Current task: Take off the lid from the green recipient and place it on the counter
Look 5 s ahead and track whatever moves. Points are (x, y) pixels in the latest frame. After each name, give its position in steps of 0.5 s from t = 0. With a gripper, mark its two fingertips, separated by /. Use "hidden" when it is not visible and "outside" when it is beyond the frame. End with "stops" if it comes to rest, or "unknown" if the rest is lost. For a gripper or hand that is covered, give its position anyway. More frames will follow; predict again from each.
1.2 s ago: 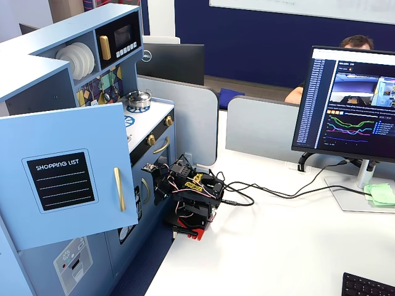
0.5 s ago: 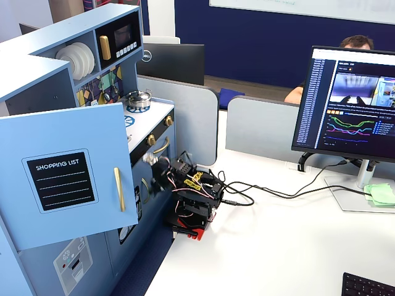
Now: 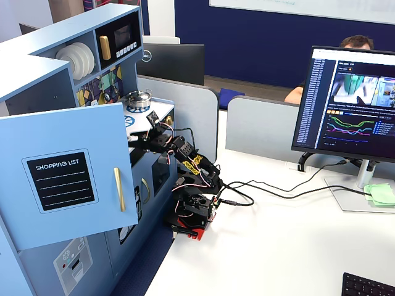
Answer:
green lid: hidden hidden hidden hidden hidden hidden hidden (127, 115) (128, 120) (128, 124) (128, 125)
robot gripper: (123, 146)/(125, 142) (116, 137)/(120, 123) (111, 133)/(115, 120) (112, 131)/(116, 118) (113, 131)/(116, 119) (114, 130)/(117, 122) (117, 128)/(120, 123) (124, 123)/(128, 119) (126, 125)/(133, 120) (129, 126)/(138, 120) (145, 167)/(148, 162)

